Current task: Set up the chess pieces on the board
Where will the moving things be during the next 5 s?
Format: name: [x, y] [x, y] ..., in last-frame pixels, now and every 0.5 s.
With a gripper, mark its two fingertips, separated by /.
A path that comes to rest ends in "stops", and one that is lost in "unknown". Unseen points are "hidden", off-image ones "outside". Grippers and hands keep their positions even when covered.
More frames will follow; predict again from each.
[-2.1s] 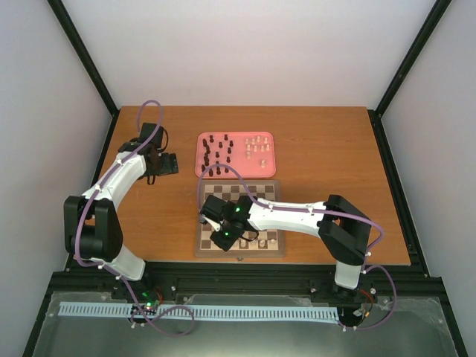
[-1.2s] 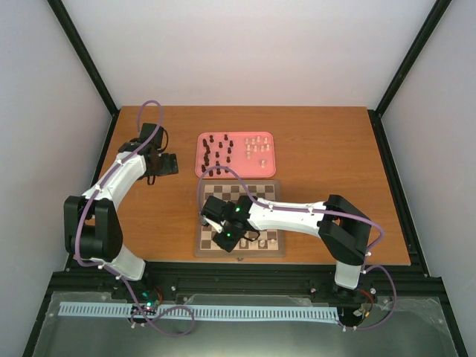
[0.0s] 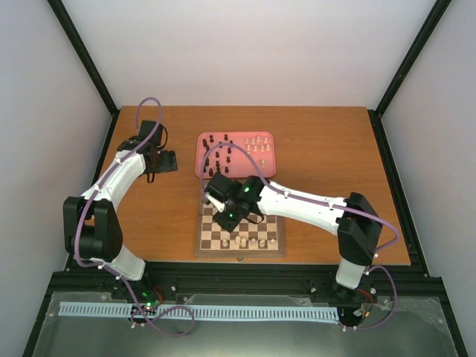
robot's right gripper: [221, 224]/[229, 215] [237, 225]/[244, 216] [238, 237]/[245, 228] [234, 241]/[240, 233] [234, 241]/[238, 235] stops

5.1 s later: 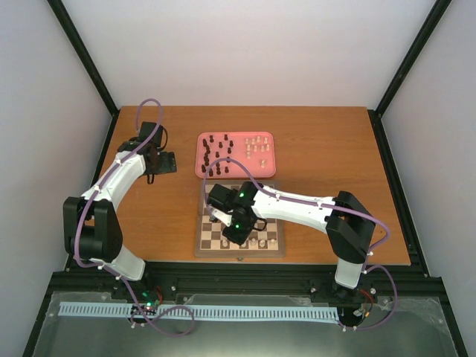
robot's right gripper: [235, 241]/[238, 237] [236, 240]/[238, 237] [232, 240]/[234, 237] [231, 241]/[233, 237] [232, 241]/[235, 236] [230, 241]/[236, 232] [228, 232]/[235, 221] [242, 163]/[254, 157] [253, 159]/[264, 155] [259, 168]/[268, 164] [261, 164]/[267, 162]

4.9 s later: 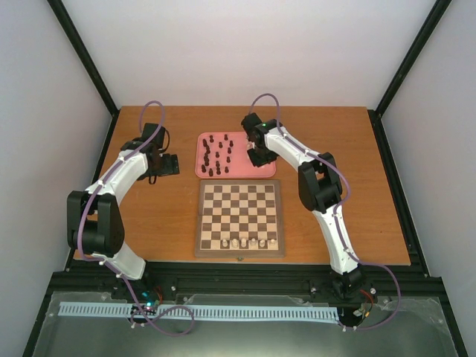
robot's right gripper: [261, 164]/[267, 162] [262, 164]/[264, 163] [255, 156]/[258, 155] [207, 203]/[209, 201] [217, 233]/[218, 231] [207, 232]/[209, 230] [208, 240]/[209, 238] [211, 243]/[213, 241] [213, 243]/[215, 241] [214, 246]/[217, 239] [213, 247]/[218, 237]

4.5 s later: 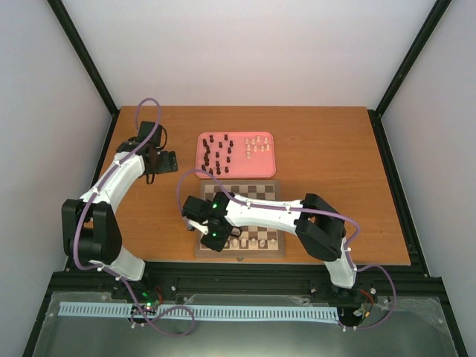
robot's right gripper: [214, 247]/[218, 239] [213, 247]/[218, 237] [199, 234]/[209, 213] [230, 161]/[247, 152] [238, 154]/[253, 148] [242, 155]/[253, 152] [243, 155]/[251, 153] [248, 154]/[250, 153] [243, 154]/[245, 153] [209, 205]/[211, 204] [198, 236]/[200, 233]

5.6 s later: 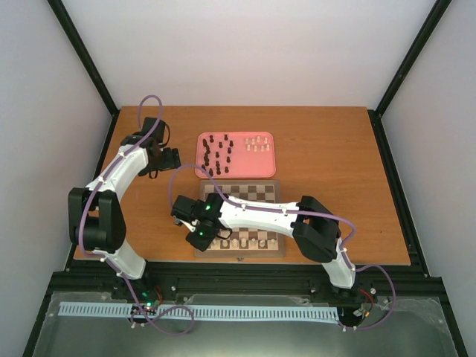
robot's right gripper: [199, 243]/[201, 241] [200, 243]/[202, 241] [201, 243]/[203, 241] [201, 245]/[205, 239] [202, 245]/[207, 237] [202, 247]/[208, 236] [197, 246]/[203, 233] [195, 215]/[211, 191] [245, 137]/[260, 131] [263, 144]/[272, 142] [263, 144]/[270, 143]

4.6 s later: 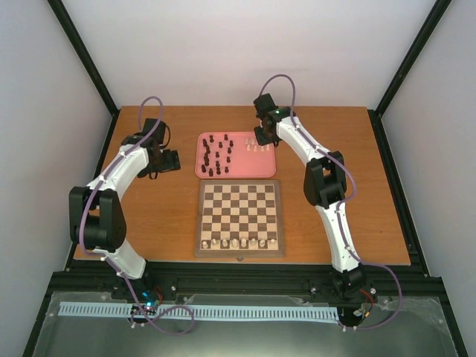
robot's right gripper: [263, 141]/[271, 138] [264, 144]/[271, 142] [265, 145]/[271, 143] [265, 147]/[271, 146] [266, 147]/[268, 146] [269, 137]/[271, 136] [268, 187]/[270, 187] [269, 216]/[271, 216] [270, 226]/[272, 226] [271, 231]/[273, 231] [271, 233]/[273, 232]

